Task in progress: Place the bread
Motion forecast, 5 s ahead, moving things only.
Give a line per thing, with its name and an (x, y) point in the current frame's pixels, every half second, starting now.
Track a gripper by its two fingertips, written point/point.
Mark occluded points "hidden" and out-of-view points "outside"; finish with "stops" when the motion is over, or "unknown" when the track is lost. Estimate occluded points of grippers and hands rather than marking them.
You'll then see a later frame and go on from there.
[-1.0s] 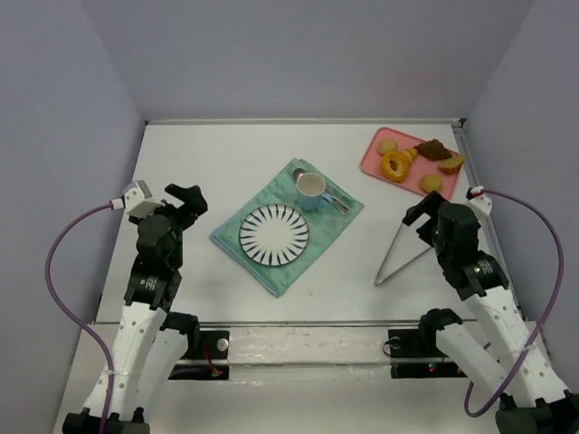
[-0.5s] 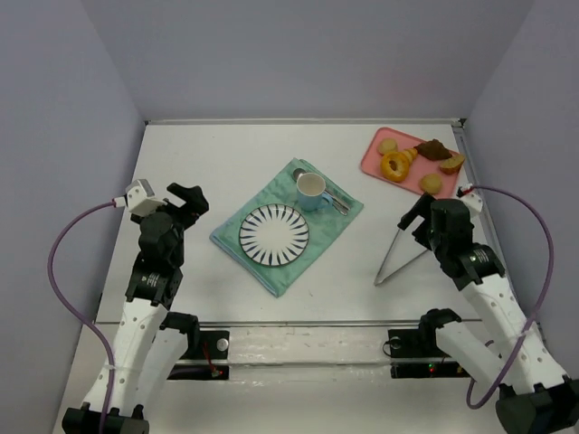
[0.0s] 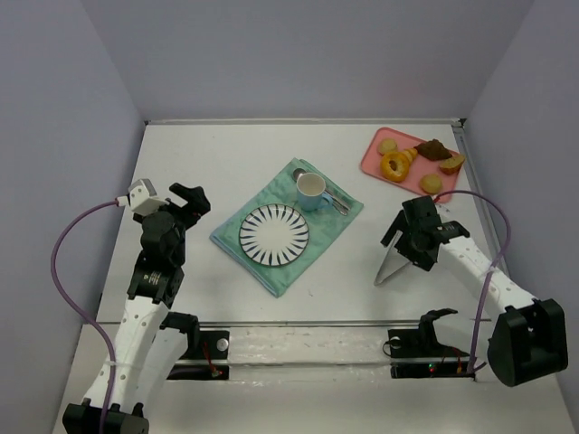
metal tongs: (405, 250) (405, 250) (408, 246) (411, 207) (405, 185) (405, 182) (401, 174) (391, 158) (317, 206) (298, 248) (301, 239)
orange bagel: (394, 166) (394, 166) (394, 166) (394, 166) (394, 166) (392, 165) (388, 155) (369, 126) (278, 186) (263, 242) (267, 236)
robot's right gripper: (387, 245)/(414, 261) (383, 253)/(408, 269) (401, 256)/(405, 259) (401, 219)/(411, 221) (403, 189)/(420, 193) (402, 189)/(417, 192) (404, 185)/(412, 186) (391, 165)/(398, 165) (306, 226)/(310, 222) (300, 259)/(308, 256) (302, 250)/(317, 244)

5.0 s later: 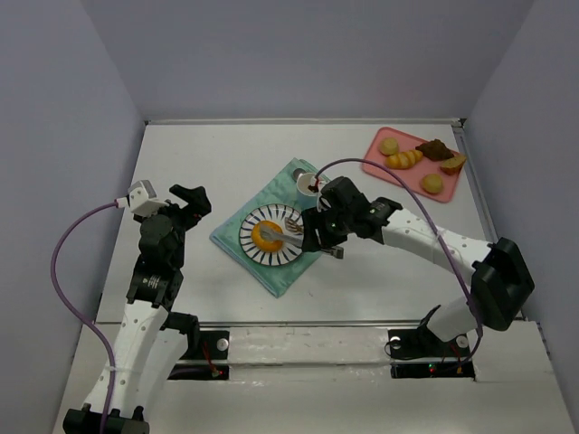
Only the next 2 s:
metal tongs: (300, 239) (347, 218) (389, 220) (390, 244) (391, 251)
robot's right gripper: (302, 250)/(317, 244) (329, 227)/(344, 223) (390, 232)/(406, 238) (376, 257)/(405, 268) (397, 202)/(426, 219)

